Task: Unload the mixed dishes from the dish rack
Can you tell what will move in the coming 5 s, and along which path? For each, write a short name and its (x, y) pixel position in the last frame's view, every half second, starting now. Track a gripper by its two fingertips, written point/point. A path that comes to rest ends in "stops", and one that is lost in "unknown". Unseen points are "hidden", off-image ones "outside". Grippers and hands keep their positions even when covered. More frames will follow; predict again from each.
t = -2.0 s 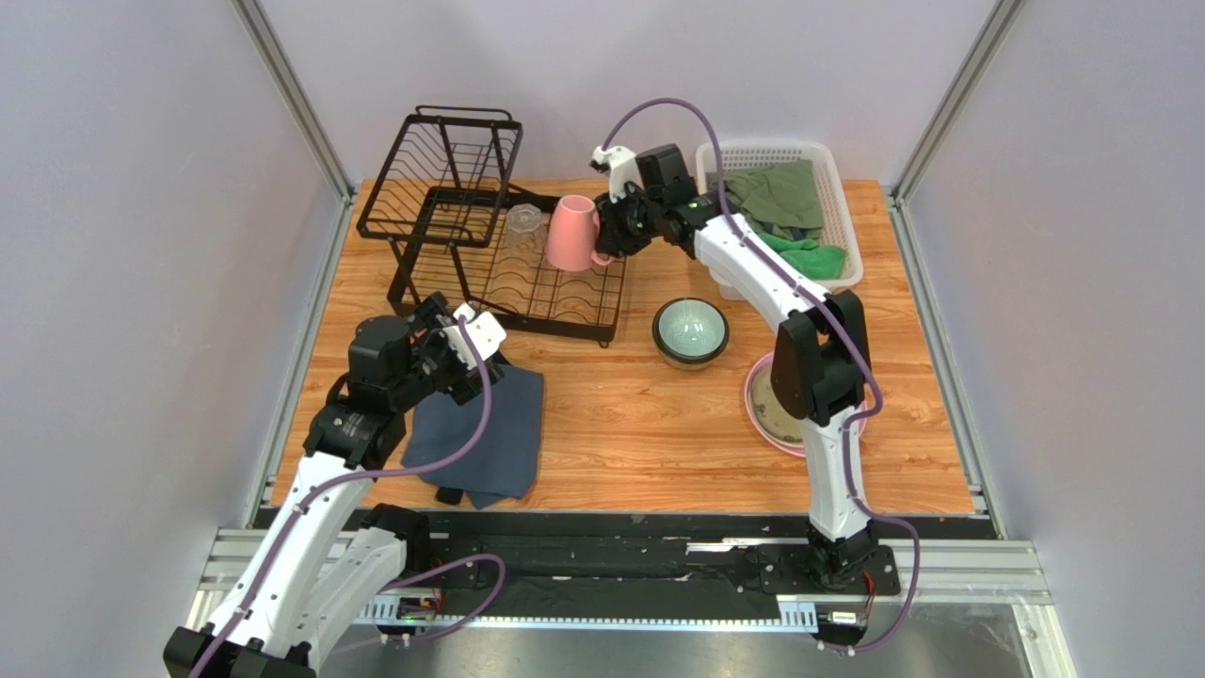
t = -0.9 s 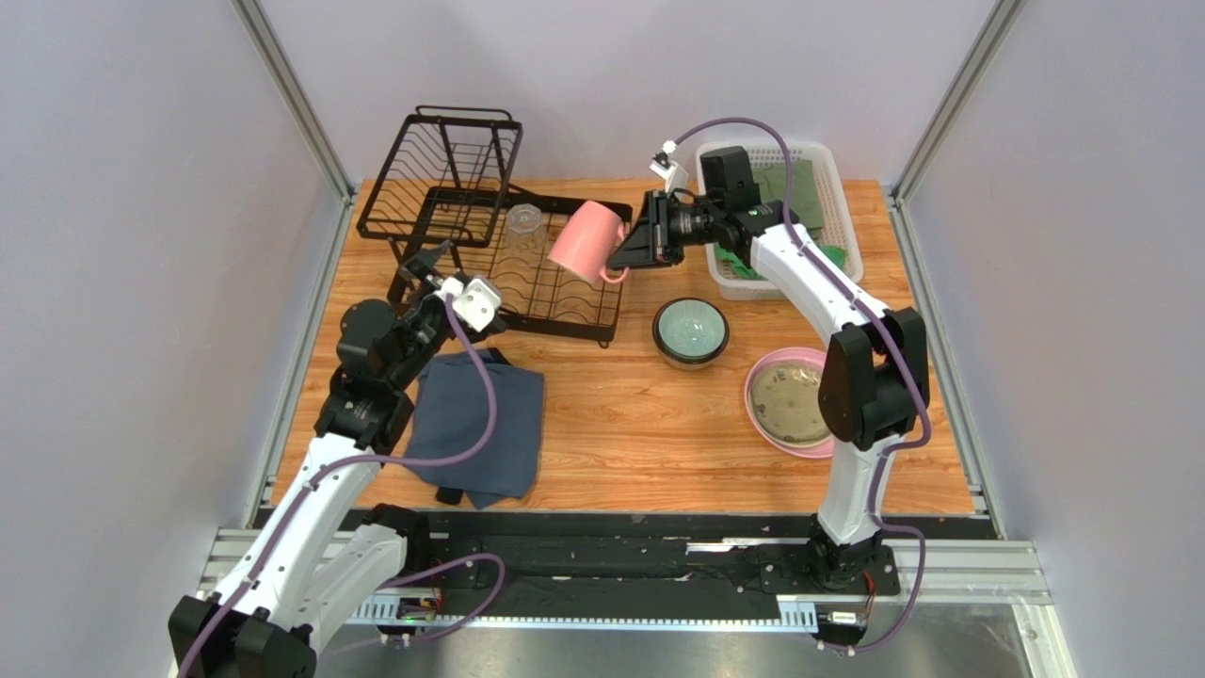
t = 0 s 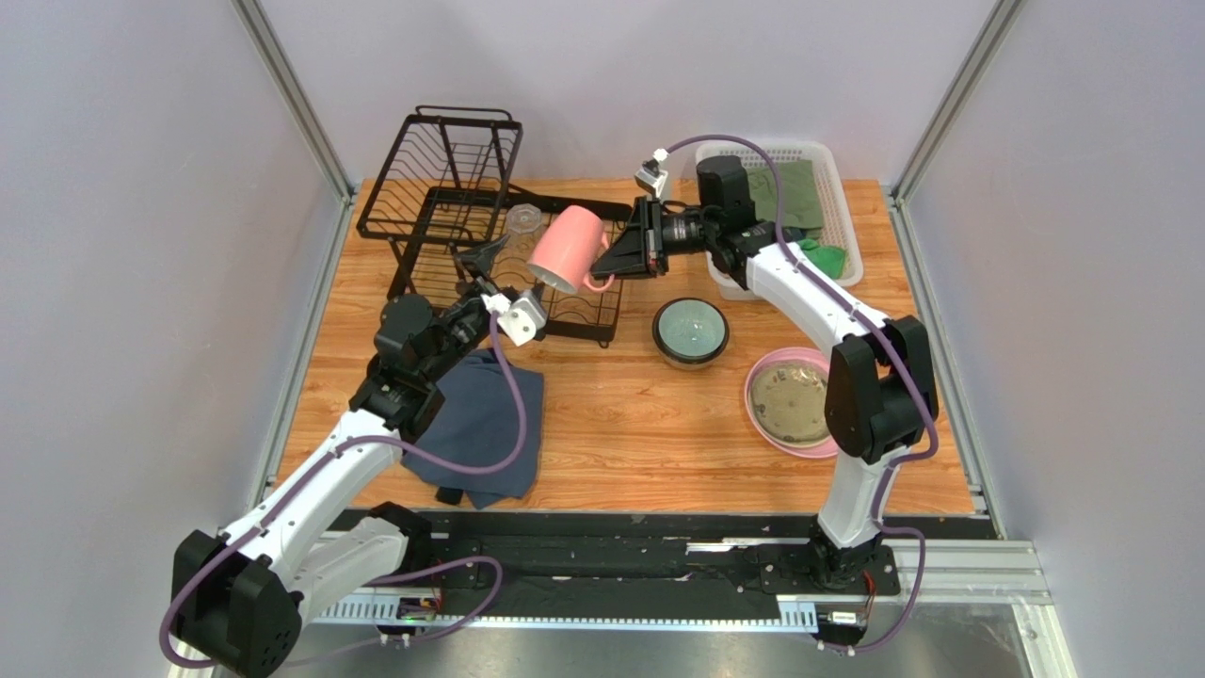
pink mug: (569, 250) (557, 264) (550, 269) (548, 271) (547, 279) (544, 295) (547, 313) (569, 336) (608, 356) (661, 384) (695, 404)
robot's left gripper: (511, 237)/(544, 283) (525, 241)/(552, 282) (525, 243)/(545, 272) (521, 251)/(538, 274) (521, 256)/(531, 268) (521, 277)/(521, 278) (524, 299)/(525, 300) (564, 304)/(565, 306) (600, 340)/(601, 342) (667, 363)/(667, 364) (697, 390)/(697, 391)
robot's right gripper: (591, 270)/(593, 272) (575, 285)/(577, 287) (568, 291)/(569, 293) (568, 293)/(570, 294) (569, 296)/(571, 298) (566, 291)/(575, 306) (590, 264)/(608, 271) (653, 244)/(701, 231) (717, 242)/(775, 233) (768, 246)/(827, 246) (780, 256)/(839, 256)

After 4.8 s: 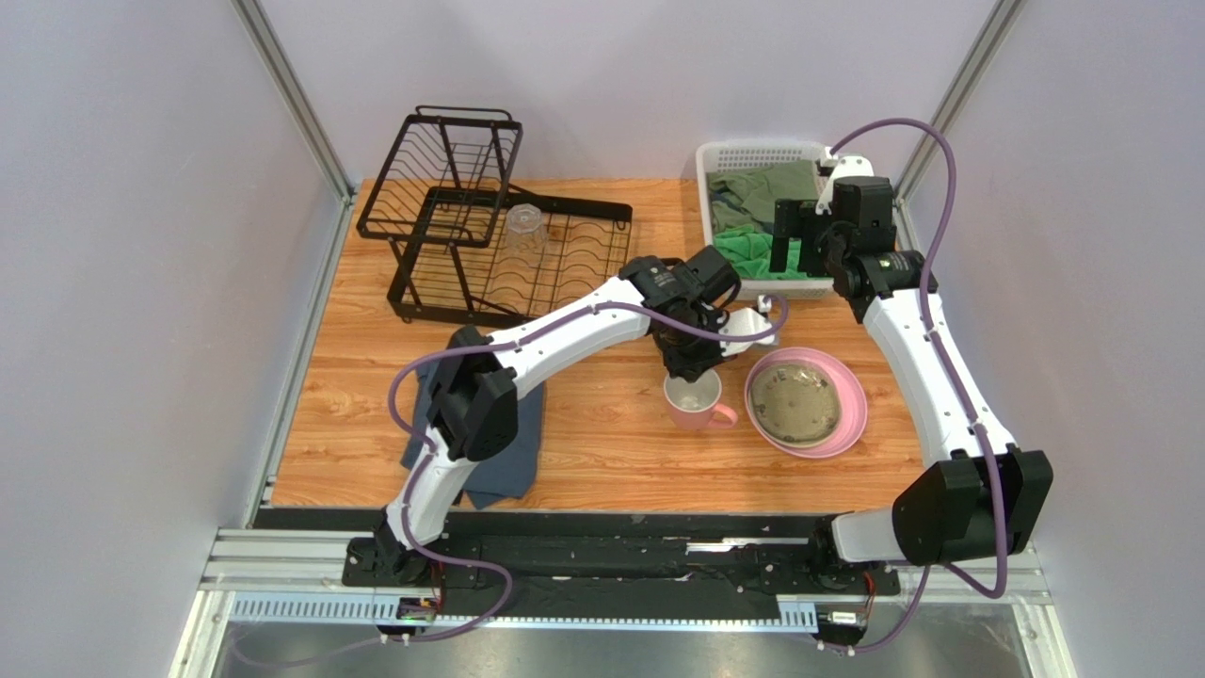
robot's left gripper: (695, 379)/(695, 380) (694, 394)/(694, 395) (697, 392)/(697, 394) (697, 391)/(698, 394) (701, 372)/(703, 399) (696, 288)/(705, 341) (559, 237)/(589, 285) (486, 234)/(525, 278) (425, 194)/(463, 244) (425, 193)/(448, 245) (428, 206)/(443, 246)
robot's right gripper: (777, 253)/(837, 253) (779, 263)/(838, 263) (778, 266)/(837, 266) (778, 268)/(836, 267) (777, 273)/(834, 272) (771, 269)/(828, 267) (694, 229)/(742, 213) (618, 232)/(654, 205) (598, 250)/(631, 221) (599, 260)/(631, 231) (600, 261)/(631, 232)

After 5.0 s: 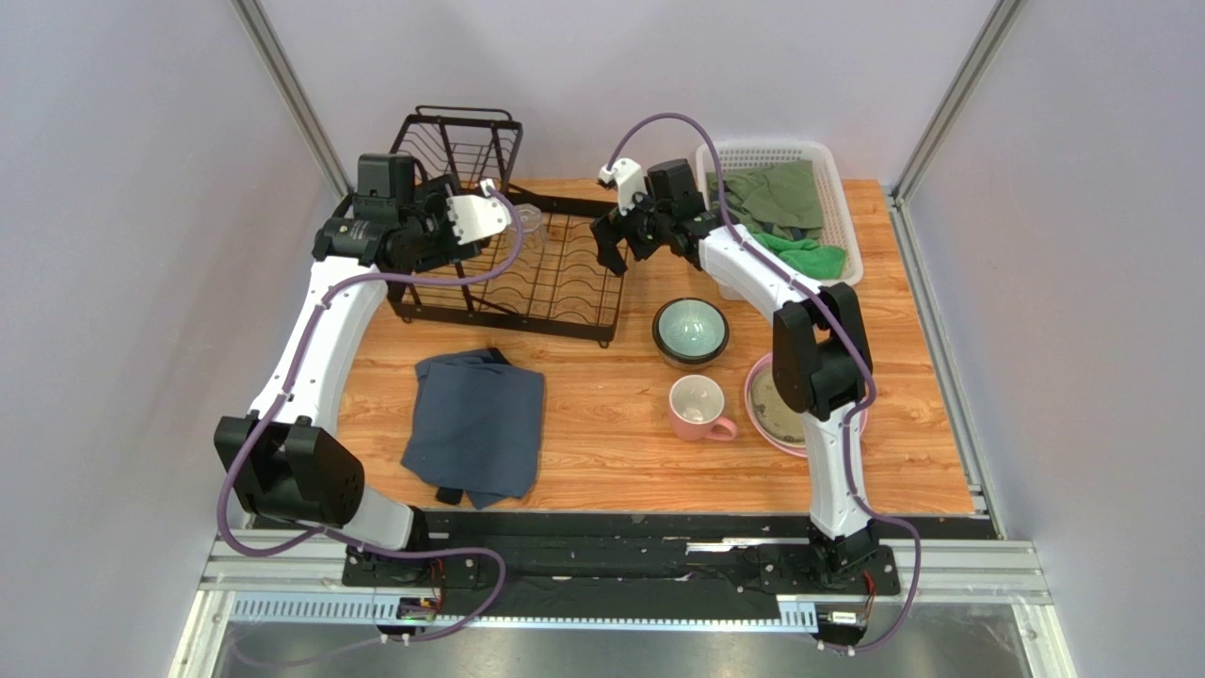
clear drinking glass: (525, 228) (525, 228) (519, 238) (518, 251) stops
black wire dish rack: (493, 234) (493, 235) (489, 245) (489, 257) stops
robot's left gripper: (428, 206)/(443, 246) (432, 225)/(437, 243) (433, 242)/(435, 260) (436, 263)/(437, 281) (436, 267)/(437, 284) (436, 266)/(437, 284) (436, 266)/(438, 283) (436, 266)/(438, 283) (437, 264)/(439, 285) stops
robot's right gripper: (600, 261)/(631, 232) (599, 262)/(631, 232) (592, 262)/(622, 231) (564, 269)/(590, 237) (532, 286)/(552, 249) (518, 283)/(539, 245) (514, 278)/(539, 242) (510, 275)/(534, 239) (505, 274)/(529, 237) (500, 273)/(521, 240) (500, 271)/(518, 243)

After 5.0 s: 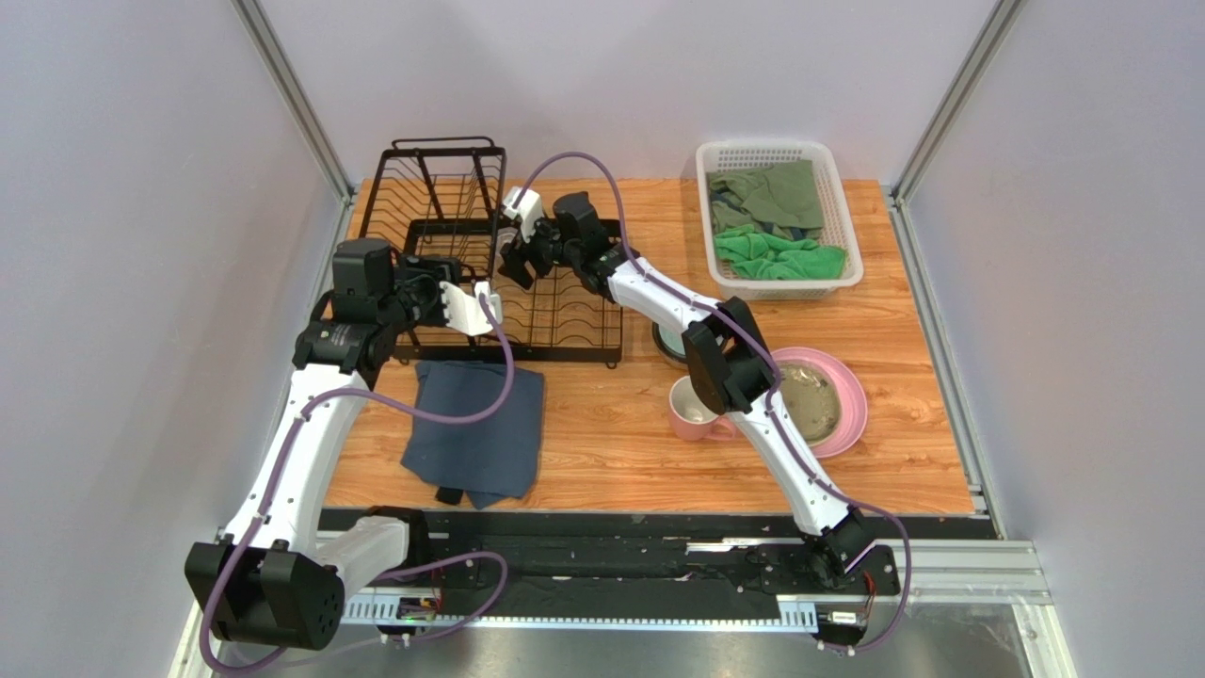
clear drinking glass: (514, 250) (516, 250) (524, 244) (551, 228) (580, 218) (604, 229) (596, 227) (581, 236) (572, 247) (571, 251) (567, 263)
robot's left gripper: (441, 259)/(446, 289) (442, 259)/(449, 294) (442, 258)/(454, 298) (432, 239)/(459, 291) (442, 234)/(477, 289) (475, 228)/(510, 281) (516, 229)/(548, 280) (536, 229)/(565, 273) (547, 240)/(558, 256) (546, 239)/(546, 239) (539, 253)/(539, 253)
robot's right gripper: (501, 271)/(518, 243) (503, 272)/(521, 244) (520, 265)/(539, 238) (547, 245)/(569, 219) (578, 228)/(600, 210) (605, 220)/(616, 226) (601, 210)/(606, 224) (585, 218)/(587, 233) (574, 230)/(574, 246) (571, 232)/(572, 254) (568, 234)/(570, 255)

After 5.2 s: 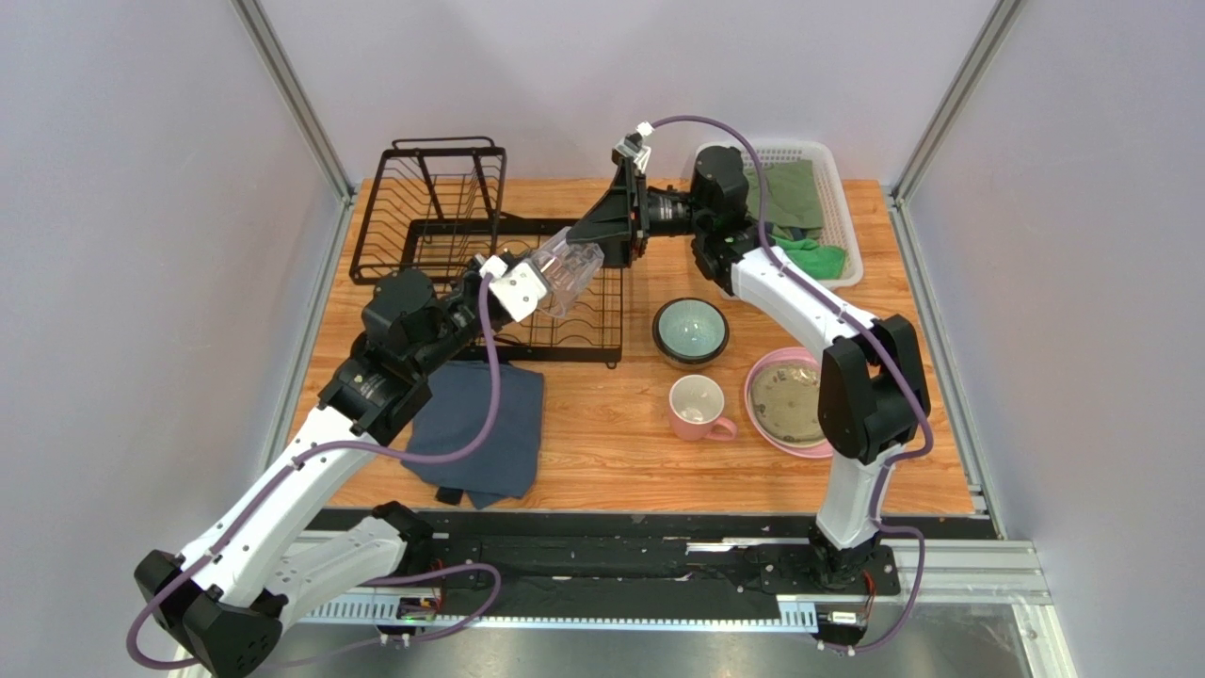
clear drinking glass: (565, 269) (563, 292) (578, 340) (599, 390) (612, 402) (614, 409) (612, 413) (610, 418) stops
robot's left gripper: (537, 258)/(537, 258) (538, 276)/(538, 276) (561, 316)/(561, 316) (592, 374)/(592, 374) (605, 387)/(605, 387) (606, 392)/(606, 392) (605, 395)/(605, 395) (602, 400)/(602, 400) (602, 402)/(602, 403) (600, 399)/(600, 406) (600, 384)/(601, 402)
robot's right gripper: (568, 234)/(569, 257) (586, 209)/(586, 233) (613, 206)/(627, 224) (645, 213)/(678, 220) (673, 228)/(709, 234) (684, 237)/(719, 242) (691, 241)/(725, 246) (692, 241)/(726, 246) stops

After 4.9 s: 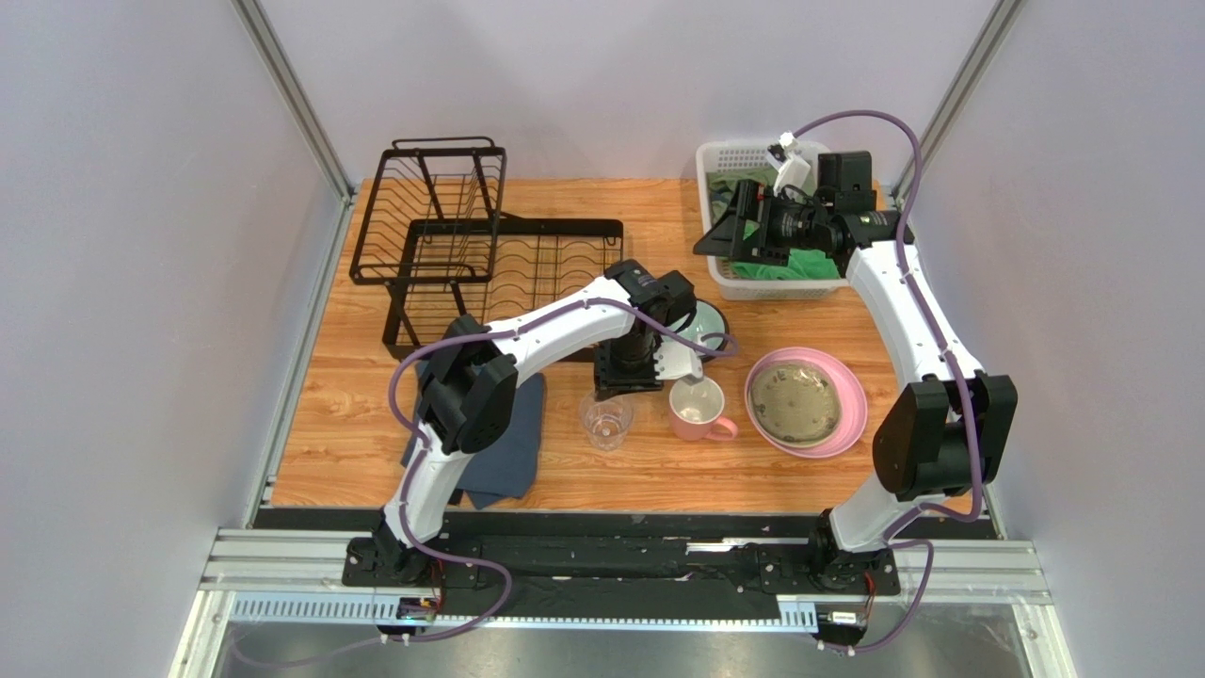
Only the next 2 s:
robot's left gripper: (600, 386)/(601, 402) (599, 330)/(604, 377) (511, 235)/(543, 289) (373, 201)/(440, 233) (355, 203)/(425, 221)
robot's right gripper: (697, 248)/(730, 255) (708, 244)/(747, 247) (761, 246)/(818, 242) (790, 237)/(854, 231) (802, 228)/(867, 223)

